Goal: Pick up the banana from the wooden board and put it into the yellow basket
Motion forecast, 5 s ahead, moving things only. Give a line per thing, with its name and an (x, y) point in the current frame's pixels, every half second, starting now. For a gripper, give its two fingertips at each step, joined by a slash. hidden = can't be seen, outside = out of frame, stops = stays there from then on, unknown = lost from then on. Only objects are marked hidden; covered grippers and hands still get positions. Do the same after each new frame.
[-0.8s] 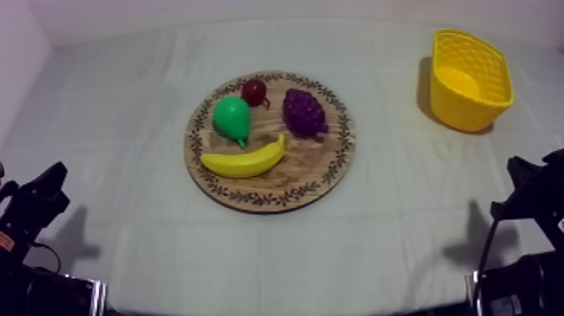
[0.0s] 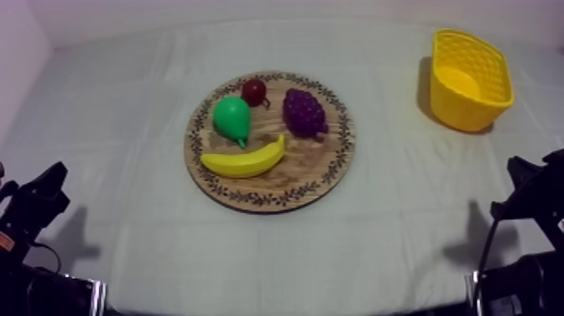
yellow toy banana: (245, 162) (245, 162) (245, 162) (245, 162) (245, 162) (245, 162) (245, 162) (245, 162) (245, 162) (245, 162) (250, 150)
robot's right gripper: (512, 162)/(513, 162) (512, 163)/(513, 163) (518, 138)/(519, 138) (518, 52)/(518, 52) (452, 32)/(453, 31) (367, 67)/(367, 60) (309, 130)/(306, 78) (271, 154)/(265, 105) (259, 174)/(252, 132) (249, 179)/(244, 146) (252, 170)/(249, 150)

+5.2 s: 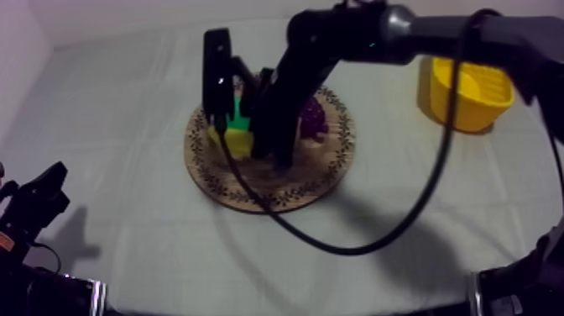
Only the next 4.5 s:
yellow toy banana: (253, 142) (327, 16) (429, 4) (456, 14) (462, 42) (463, 60) (462, 75) (462, 86) stops
robot's right gripper: (260, 152)/(258, 132) (325, 28)/(333, 10) outside (445, 17)/(458, 13) (449, 38)/(464, 34) (460, 35)/(488, 29) (491, 26)/(515, 23) (514, 106)/(523, 104) (503, 164)/(505, 164) (505, 161)/(506, 160)

